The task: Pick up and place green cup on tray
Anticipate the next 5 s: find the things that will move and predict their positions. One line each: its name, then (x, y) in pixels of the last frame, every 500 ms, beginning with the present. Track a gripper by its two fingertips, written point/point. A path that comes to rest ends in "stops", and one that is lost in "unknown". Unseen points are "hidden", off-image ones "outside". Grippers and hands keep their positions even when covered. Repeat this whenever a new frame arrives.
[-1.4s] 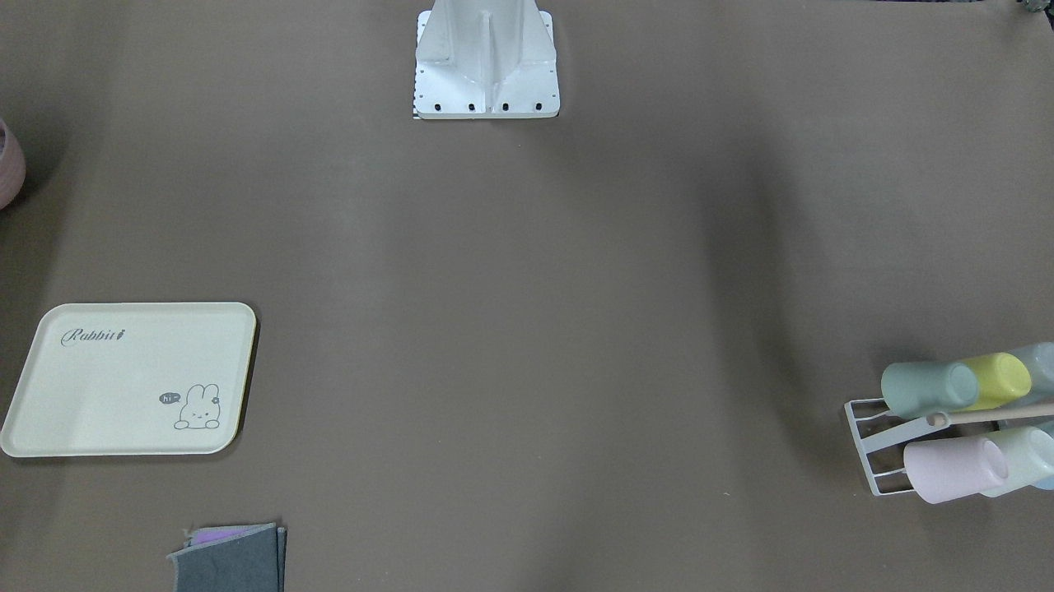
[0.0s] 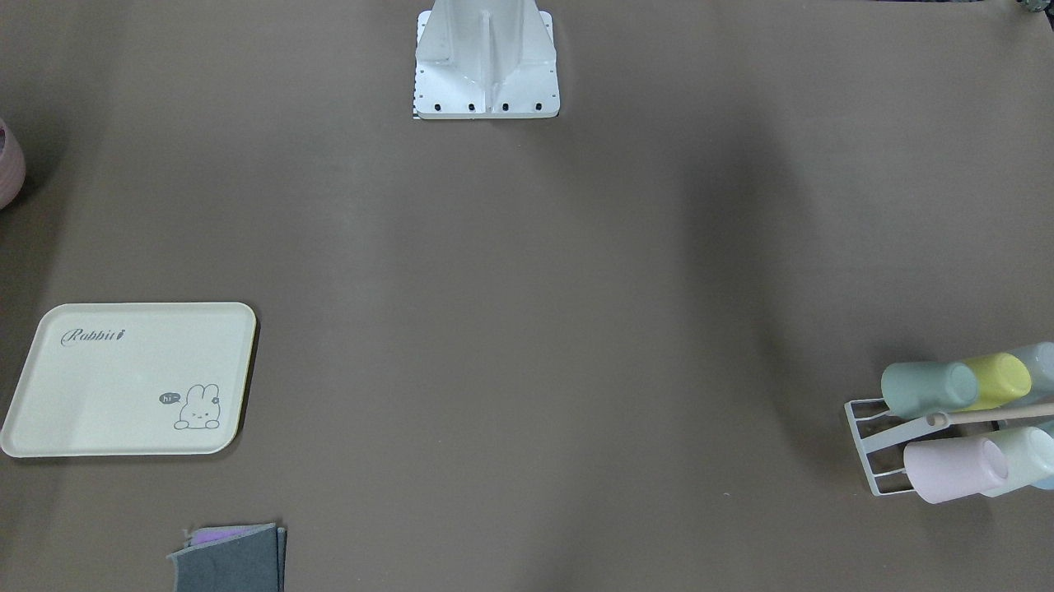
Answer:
robot's left gripper: outside outside outside outside outside outside/(1011, 256) (918, 310)/(935, 279) (890, 324)/(926, 292) (894, 339)/(928, 311) (868, 359)/(905, 333) (857, 367)/(896, 341)
robot's right gripper: outside outside outside outside outside (8, 344)/outside (31, 358)/outside (38, 368)/outside (47, 367)/outside (58, 363)/outside (59, 362)/(12, 367)

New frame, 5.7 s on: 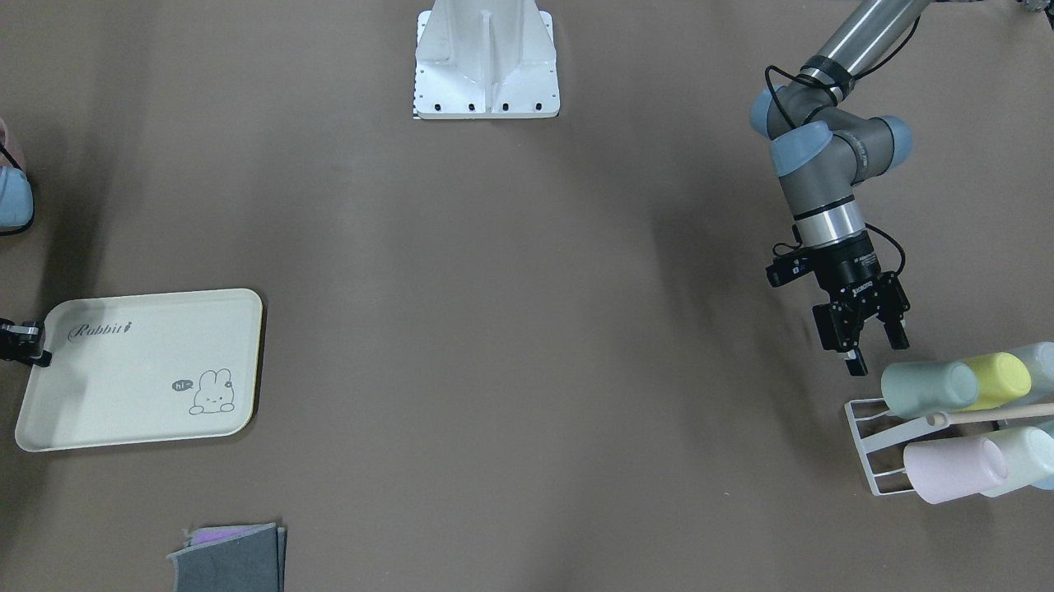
cream rabbit tray: (142, 368) (142, 368) (143, 368) (143, 365) (183, 361) (323, 352) (463, 344) (477, 331) (485, 323) (491, 320) (494, 321)
robot's left gripper: (862, 372)/(900, 348) (881, 379)/(917, 353) (896, 396)/(931, 368) (897, 407)/(931, 379) (895, 412)/(929, 383) (891, 416)/(925, 388) (893, 417)/(926, 388) stops
robot's right gripper: (50, 361)/(42, 362) (54, 359)/(49, 360) (40, 359)/(36, 359) (11, 353)/(8, 353) (51, 357)/(48, 358) (238, 352)/(235, 353) (351, 329)/(348, 330) (375, 315)/(372, 316) (381, 311)/(378, 312) (390, 305)/(387, 305) (394, 304)/(390, 305)

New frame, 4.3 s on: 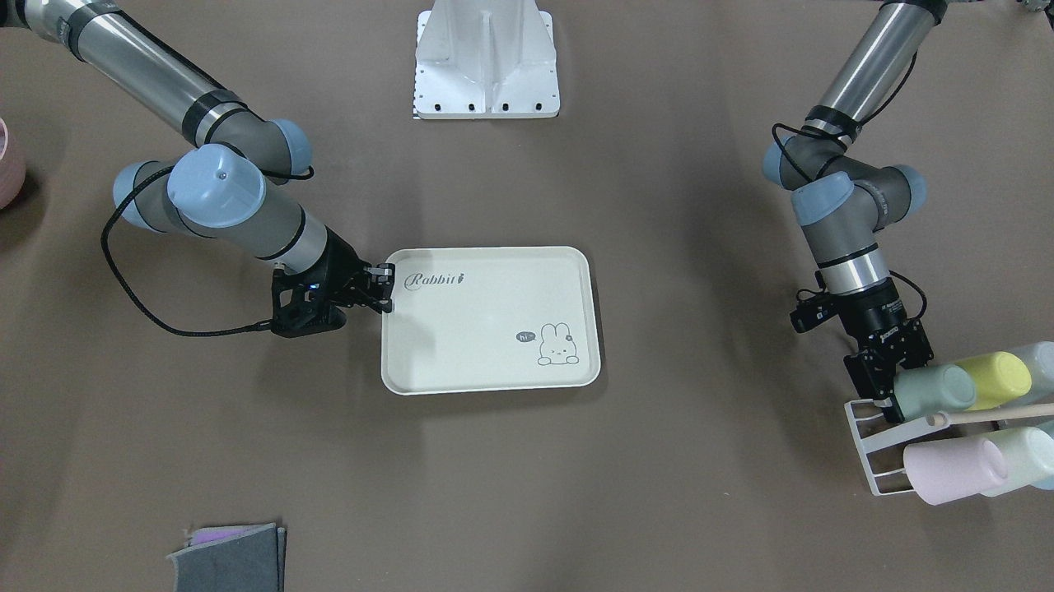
green cup: (929, 391) (934, 389) (939, 387) (948, 378) (964, 365) (984, 349) (1005, 334) (889, 327) (773, 320) (662, 311) (578, 289)
robot's left gripper: (897, 418)/(925, 396) (896, 418)/(927, 397) (900, 415)/(933, 394) (908, 404)/(942, 384) (922, 395)/(958, 375) (952, 386)/(990, 367) (963, 364)/(991, 352) (952, 355)/(941, 349) (852, 351)/(808, 339) (662, 334)/(623, 315) (585, 311)/(547, 294)
robot's right gripper: (387, 307)/(384, 308) (393, 304)/(390, 305) (402, 301)/(378, 307) (368, 316)/(315, 327) (224, 334)/(161, 353) (105, 290)/(32, 314) outside outside outside outside outside

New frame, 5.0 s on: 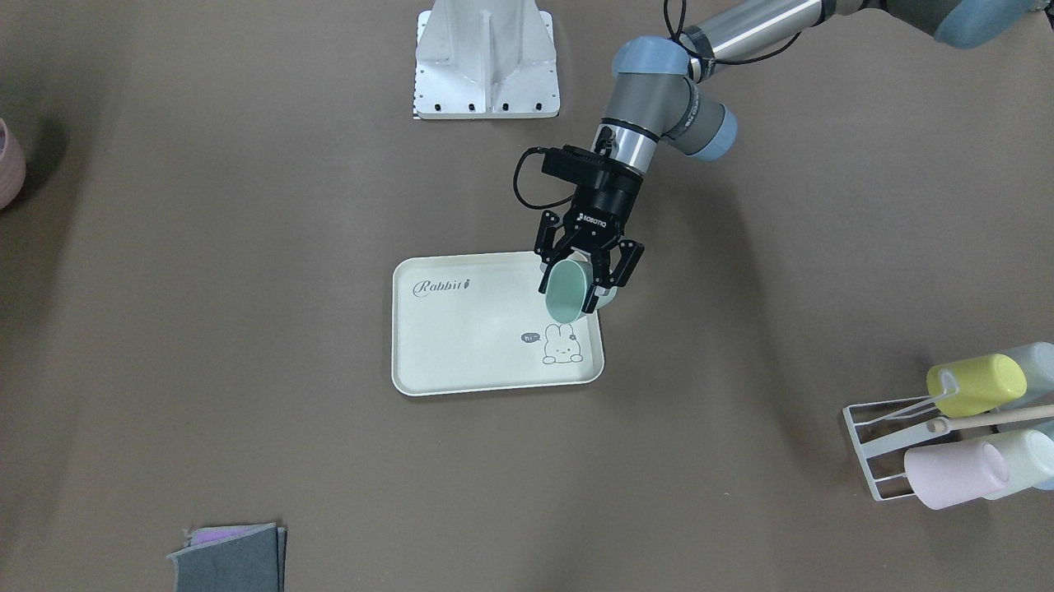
green cup: (578, 289) (545, 295) (512, 301) (486, 306) (495, 309) stops
robot's left gripper: (585, 311)/(547, 294) (541, 307)/(504, 292) (497, 317)/(457, 303) (505, 326)/(464, 314) (515, 331)/(476, 320) (522, 329)/(483, 319) (524, 328)/(482, 318) (520, 326)/(478, 316) stops

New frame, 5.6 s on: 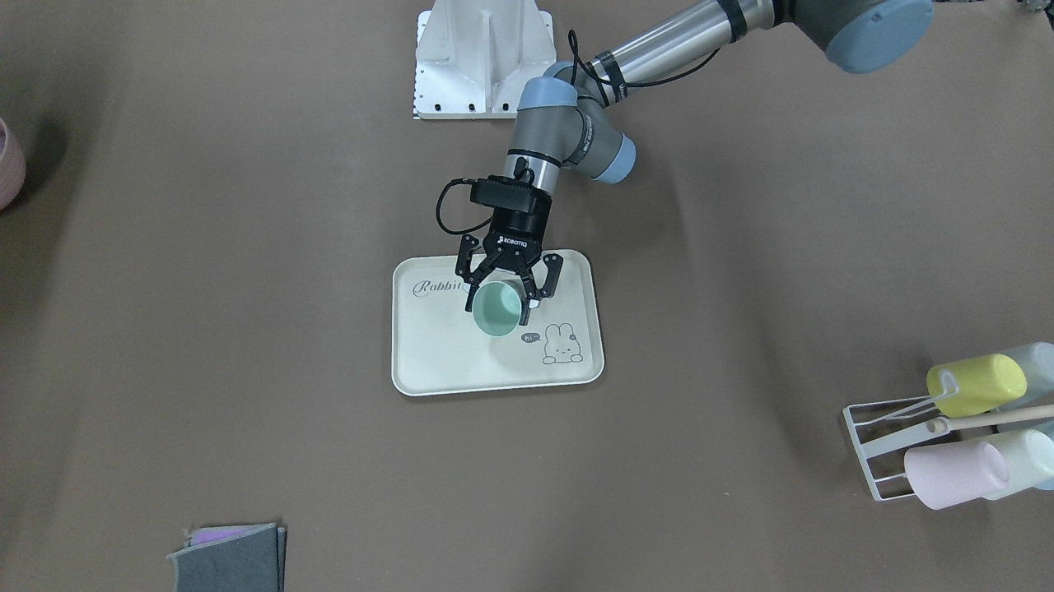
robot's left gripper: (521, 324)/(474, 312) (523, 323)/(472, 310) (523, 323)/(472, 309) (528, 316)/(471, 301) (525, 296)/(464, 277) (610, 340)/(542, 317) (801, 394)/(717, 365) outside/(992, 325) outside outside outside

